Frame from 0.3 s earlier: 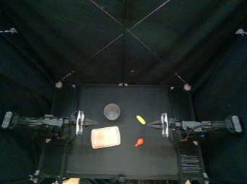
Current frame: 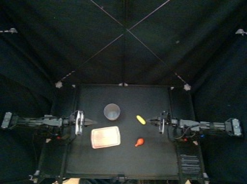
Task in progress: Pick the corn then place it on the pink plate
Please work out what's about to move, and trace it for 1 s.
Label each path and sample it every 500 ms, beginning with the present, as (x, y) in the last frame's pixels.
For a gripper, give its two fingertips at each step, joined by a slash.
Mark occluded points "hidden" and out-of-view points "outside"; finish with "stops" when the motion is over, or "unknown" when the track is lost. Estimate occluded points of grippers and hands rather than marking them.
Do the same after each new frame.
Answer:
right gripper: (146, 120)/(146, 121) (149, 114)/(147, 117) (146, 113)/(141, 121)

